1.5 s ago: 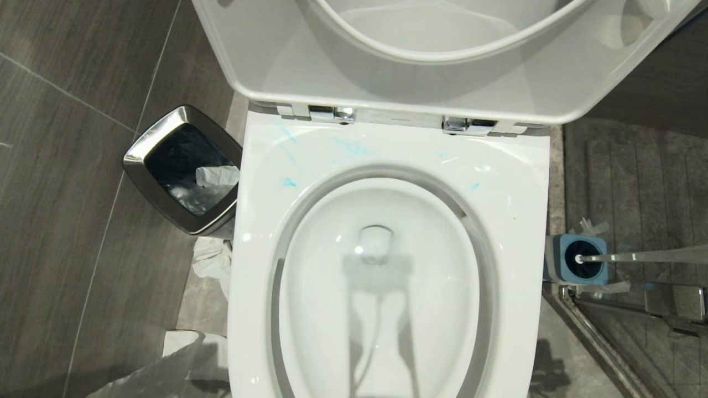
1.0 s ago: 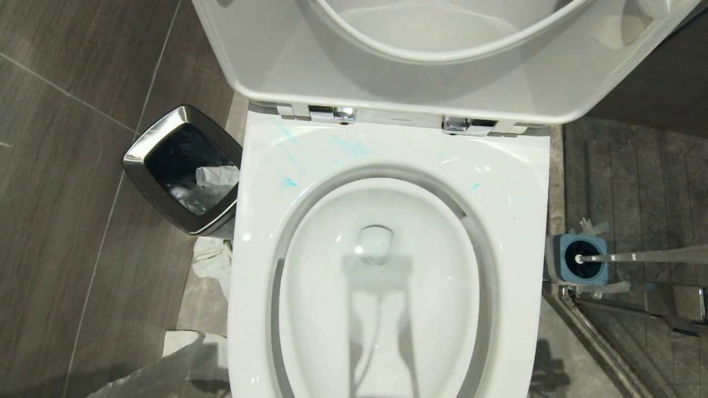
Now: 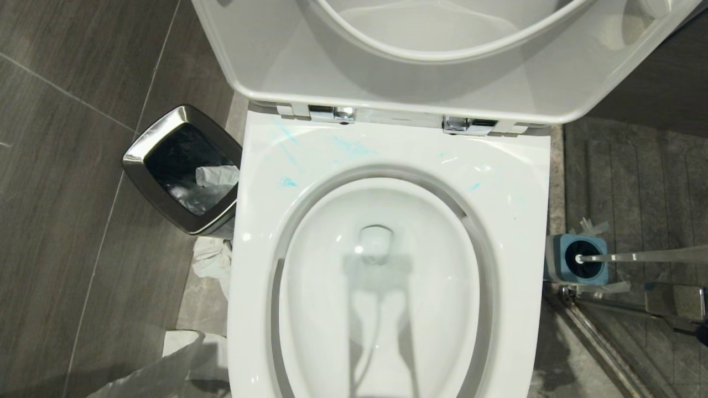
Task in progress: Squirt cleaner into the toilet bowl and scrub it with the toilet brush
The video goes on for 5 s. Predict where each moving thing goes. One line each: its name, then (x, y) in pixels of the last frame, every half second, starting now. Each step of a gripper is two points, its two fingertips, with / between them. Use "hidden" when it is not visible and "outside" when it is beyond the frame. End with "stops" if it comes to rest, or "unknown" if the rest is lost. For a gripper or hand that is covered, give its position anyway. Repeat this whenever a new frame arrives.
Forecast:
robot's right gripper: (700, 334)/(701, 333) (559, 258)/(560, 258) (522, 228)/(522, 229) (516, 213)/(517, 214) (512, 187)/(513, 187) (509, 163)/(509, 163) (493, 153)/(493, 153) (490, 152)/(491, 152) (475, 144)/(476, 145) (503, 150)/(503, 151) (511, 187)/(511, 187)

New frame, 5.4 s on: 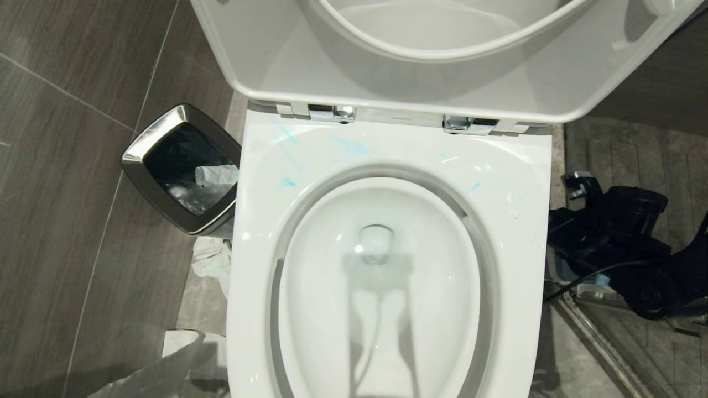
robot's right gripper: (507, 210)/(507, 210) (488, 220)/(488, 220) (470, 214)/(471, 214) (478, 208)/(479, 208) (477, 209)/(478, 209) (477, 207)/(478, 207) (463, 199)/(485, 198) (452, 187)/(485, 184) (447, 177)/(485, 174) (444, 174)/(484, 170) (451, 173)/(493, 168)

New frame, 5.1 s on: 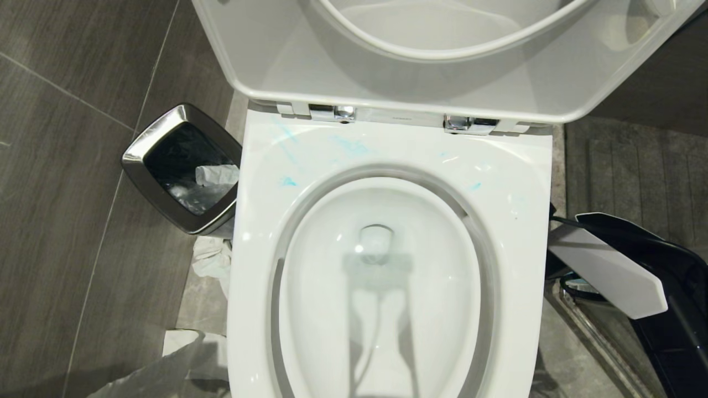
robot's right gripper: (454, 173)/(496, 168) (463, 169)/(506, 165) (453, 166)/(493, 162) (448, 169)/(486, 160) (446, 168)/(483, 158) (443, 168)/(481, 157) (446, 160)/(484, 149) (445, 154)/(483, 143) (442, 155)/(479, 145) (441, 156)/(479, 144) (452, 151)/(470, 146)

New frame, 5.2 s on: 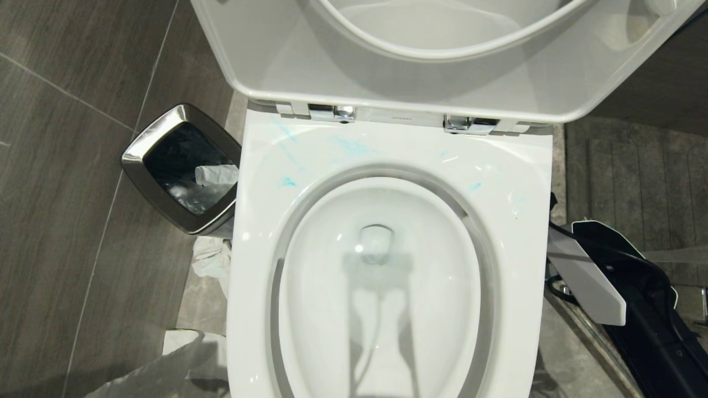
robot's right gripper: (454, 149)/(473, 143) (454, 173)/(472, 168) (461, 181)/(478, 175) (456, 185)/(482, 176) (458, 202)/(491, 190) (469, 189)/(504, 175) (461, 185)/(496, 171) (462, 186)/(499, 175) (463, 179)/(502, 169) (461, 172)/(499, 164) (458, 163)/(497, 156)

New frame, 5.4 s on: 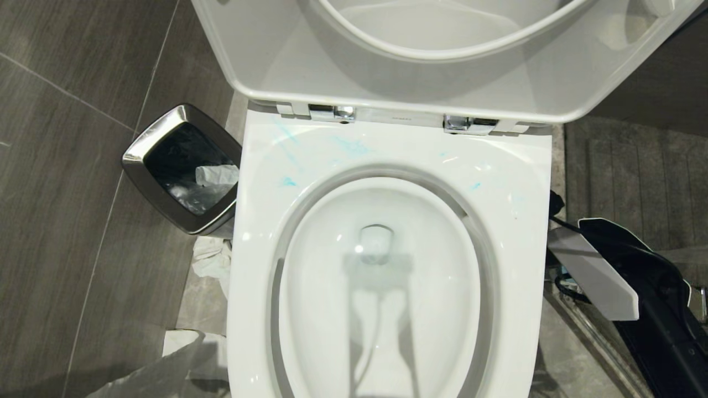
white cleaner bottle with orange cap: hidden hidden hidden hidden hidden hidden hidden (647, 72) (673, 120) (685, 179) (694, 231)
robot's right gripper: (457, 155)/(497, 148) (459, 154)/(500, 147) (470, 147)/(494, 143) (473, 142)/(495, 139) (493, 111)/(517, 109) (516, 87)/(544, 85) (581, 48)/(618, 47) (661, 23)/(707, 25) outside outside outside

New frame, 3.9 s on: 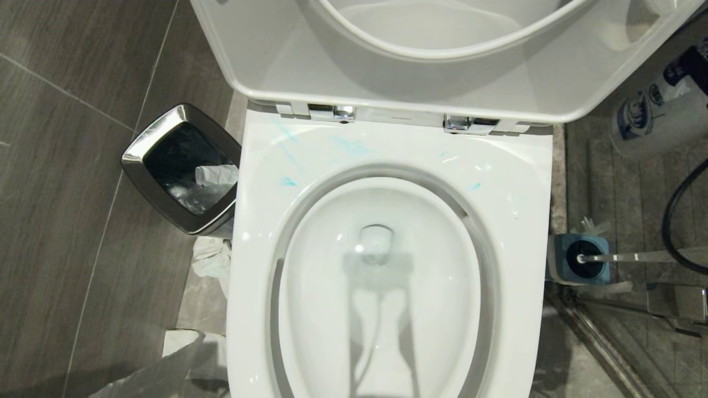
white cleaner bottle with orange cap: (670, 104) (682, 163) (693, 222) (691, 232) (686, 232) (683, 221) (678, 203) (656, 150) (566, 113) (513, 122) (496, 124)
robot's right gripper: outside outside outside outside outside outside outside (662, 95)/outside (537, 93)/(585, 79) (473, 118)/(513, 94) (468, 131)/(498, 94)

